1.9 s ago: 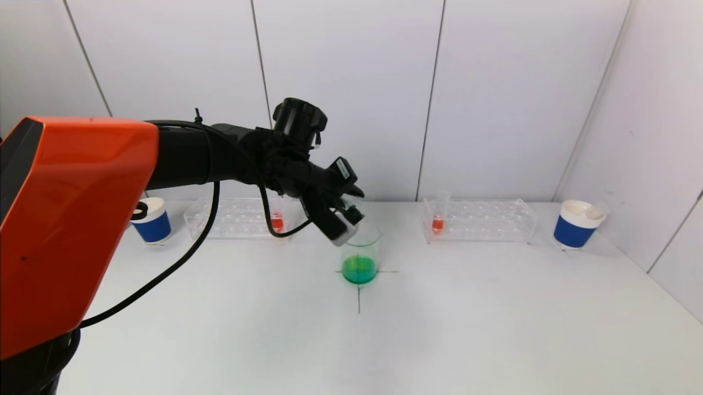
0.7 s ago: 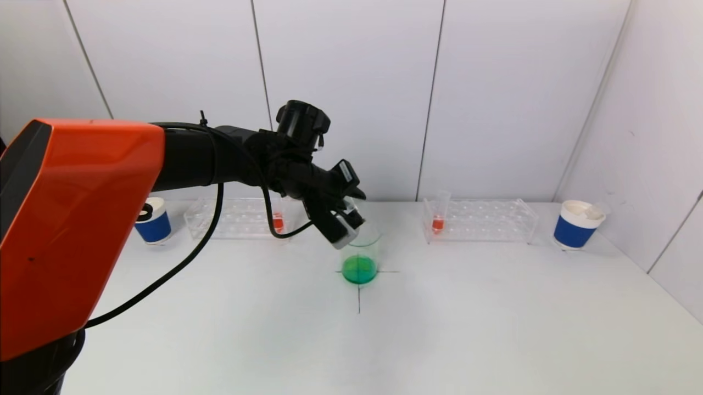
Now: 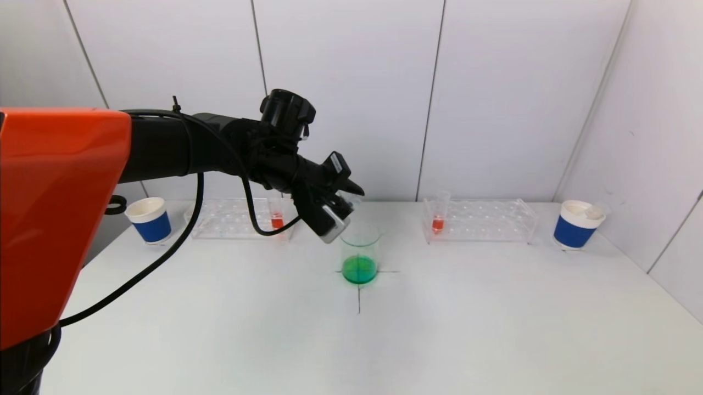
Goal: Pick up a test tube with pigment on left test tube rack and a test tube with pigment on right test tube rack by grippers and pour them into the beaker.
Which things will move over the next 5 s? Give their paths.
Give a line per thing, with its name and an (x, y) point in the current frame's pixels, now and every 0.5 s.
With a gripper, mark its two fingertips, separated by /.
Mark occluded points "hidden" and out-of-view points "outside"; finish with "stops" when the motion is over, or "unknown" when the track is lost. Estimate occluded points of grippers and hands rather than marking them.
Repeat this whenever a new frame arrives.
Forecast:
clear test tube: (337, 193) (324, 164) (311, 135) (296, 105) (268, 84) (221, 79) (171, 97) (128, 116) (117, 138) (120, 153) (132, 172)
robot's left gripper: (361, 187)/(353, 195) (358, 177)/(352, 188) (344, 144)/(342, 157) (314, 95)/(316, 108) (276, 69)/(282, 81) (220, 51)/(231, 58) (156, 62)/(169, 65) (121, 94)/(135, 95) (105, 116)/(119, 116) (111, 132)/(124, 131) (119, 151)/(132, 151)

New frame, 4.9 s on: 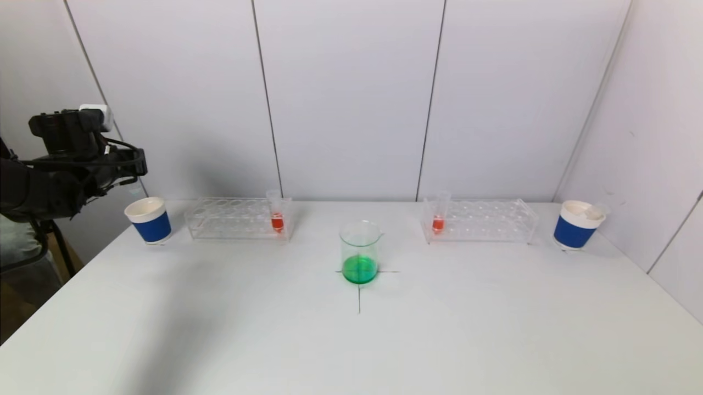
clear test tube: (131, 170) (138, 187) (141, 194) (143, 200) (144, 205) (145, 206) (145, 206) (148, 214) stops
robot's left gripper: (119, 150)/(131, 149) (122, 165)/(134, 165) (126, 174)/(137, 173) (128, 177)/(139, 176) (130, 183)/(142, 182) (130, 182)/(141, 181) (124, 184)/(146, 182) (111, 184)/(159, 180) (110, 174)/(161, 171) (108, 167)/(163, 163) (55, 193)/(124, 190)

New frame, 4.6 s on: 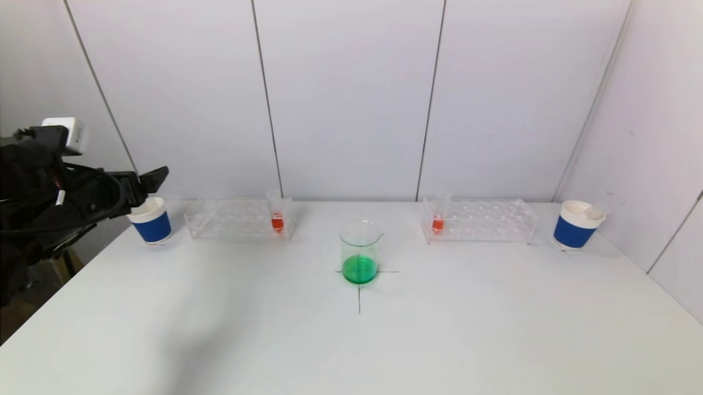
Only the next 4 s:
robot's left gripper: (101, 168)/(158, 164) (39, 204)/(112, 201) outside/(62, 285) outside/(47, 364) outside outside stops

